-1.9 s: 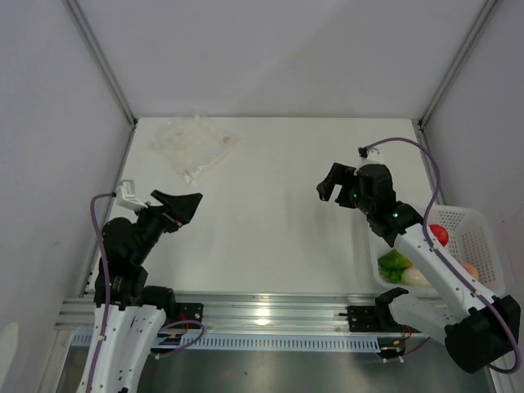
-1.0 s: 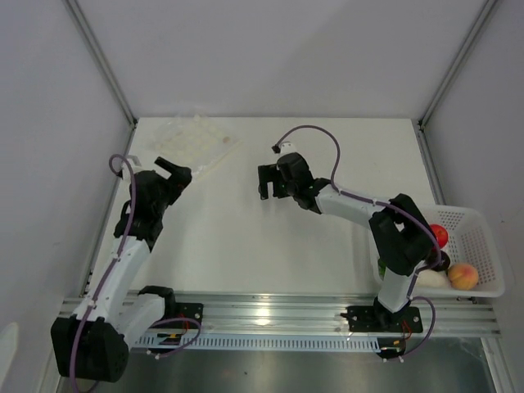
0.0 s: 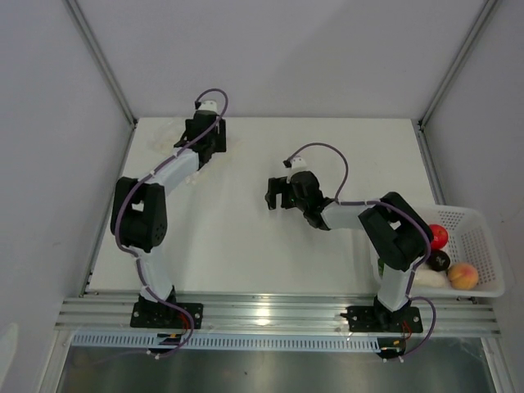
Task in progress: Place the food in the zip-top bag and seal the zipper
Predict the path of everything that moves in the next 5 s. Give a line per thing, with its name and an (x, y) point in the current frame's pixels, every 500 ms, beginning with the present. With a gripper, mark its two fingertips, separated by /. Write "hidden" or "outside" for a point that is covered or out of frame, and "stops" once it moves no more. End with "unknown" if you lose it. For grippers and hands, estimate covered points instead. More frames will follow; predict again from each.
robot's left gripper: (198, 143)/(218, 143) (201, 152)/(217, 158) (205, 156)/(220, 164) (206, 150)/(218, 156) (203, 151)/(215, 158) (208, 154)/(221, 162) (208, 150)/(219, 157) (209, 153)/(220, 160) (210, 153)/(220, 161) (211, 155)/(217, 159) (213, 158)/(213, 158)

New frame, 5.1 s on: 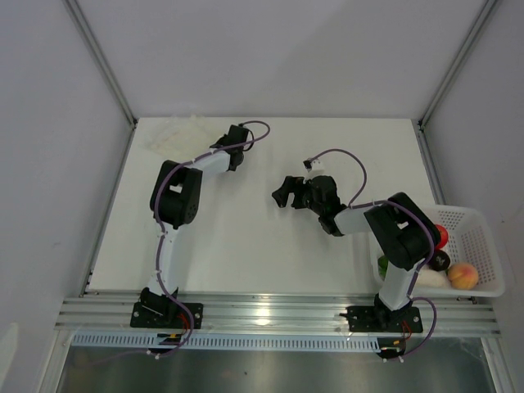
clear zip-top bag: (191, 147) (196, 153) (213, 170) (245, 202) (249, 216) (253, 224) (257, 229) (259, 232) (265, 233) (273, 217) (278, 206)
robot's left gripper: (213, 157)/(213, 157) (212, 165)/(212, 165) (230, 173)/(230, 173) (269, 203)/(269, 203) (260, 224)/(260, 224) (267, 229)/(267, 229) (273, 232)/(273, 232) (277, 239)/(277, 239) (265, 238)/(274, 242) (280, 220)/(280, 220) (288, 188)/(288, 188)
robot's right gripper: (274, 193)/(294, 192) (276, 192)/(296, 191) (275, 196)/(295, 197) (289, 210)/(310, 211) (294, 231)/(315, 233) (290, 237)/(311, 239) (287, 231)/(304, 234) (288, 227)/(288, 227) (286, 226)/(286, 226) (293, 218)/(293, 218) (310, 205)/(310, 205)

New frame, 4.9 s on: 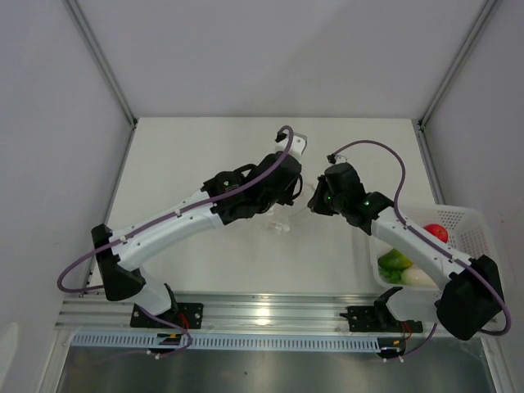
white radish with green leaves: (418, 278) (418, 278) (418, 278) (418, 278) (418, 278) (418, 278) (418, 278) (418, 277) (417, 275) (415, 273) (426, 243)
robot's left gripper: (290, 185)/(290, 185) (281, 205)/(281, 205) stops
robot's right gripper: (308, 205)/(308, 205) (306, 213)/(307, 214) (324, 211)/(348, 215) (392, 196)/(416, 221) (418, 227)/(429, 257) (422, 250)/(429, 279) (419, 260)/(425, 288) (417, 263)/(424, 288) (416, 269)/(421, 285) (413, 267)/(419, 282) (431, 233)/(439, 251)

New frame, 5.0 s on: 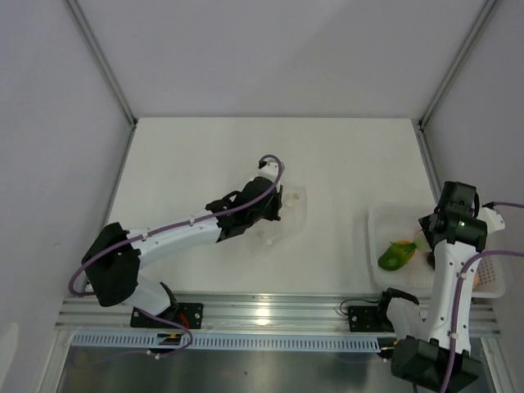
white radish with green leaves: (427, 242) (348, 219) (305, 214) (298, 221) (297, 219) (294, 212) (290, 208) (290, 208) (273, 217) (267, 218) (267, 218)
robot's left gripper: (281, 204)/(281, 204) (284, 205)/(284, 205) (284, 206)/(284, 206) (284, 205)/(284, 205) (285, 205)/(285, 205) (288, 205)/(288, 205) (294, 209)/(294, 209) stops
robot's right gripper: (430, 230)/(438, 248) (343, 195)/(357, 202) (293, 211)/(306, 214) (292, 218)/(304, 220) (291, 219)/(304, 223) (289, 201)/(302, 208) (290, 195)/(302, 202) (291, 197)/(304, 204) (288, 198)/(307, 207) (321, 196)/(346, 208) (393, 205)/(416, 230)

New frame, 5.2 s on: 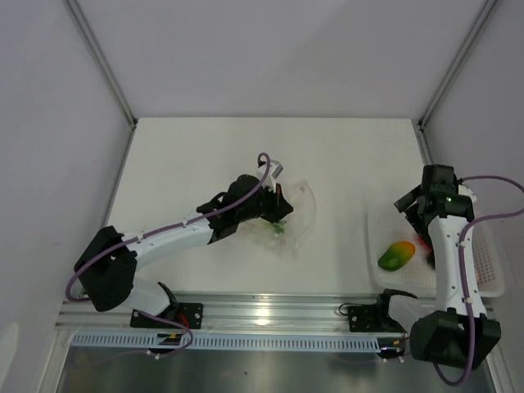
red tomato: (432, 237) (432, 237) (432, 237) (432, 237) (433, 236) (432, 232) (427, 220) (394, 191) (315, 194) (299, 199) (269, 204)
robot's right gripper: (404, 212)/(424, 238) (426, 224)/(441, 252) (431, 218)/(445, 245) (432, 217)/(445, 242) (428, 225)/(439, 246) (429, 225)/(439, 245) (423, 215)/(436, 234) (387, 185)/(404, 199) (310, 195)/(327, 199) (295, 203)/(309, 206) (296, 207)/(308, 210)

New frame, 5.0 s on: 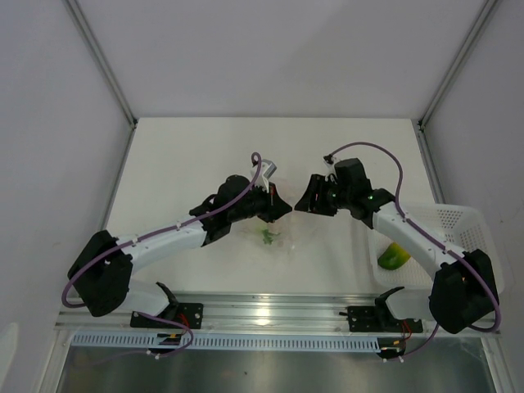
green-orange mango: (396, 255) (396, 255) (396, 255) (396, 255) (394, 253) (393, 252) (392, 251) (398, 240) (403, 233) (397, 221) (352, 204)
robot's right gripper: (295, 208)/(306, 210) (317, 193)/(332, 198) (379, 198)/(399, 216) (402, 224)/(419, 249) (395, 229)/(411, 251) (392, 236)/(407, 256) (393, 237)/(405, 253) (403, 226)/(414, 241) (411, 215)/(422, 230) (405, 204)/(417, 217) (354, 181)/(367, 191)

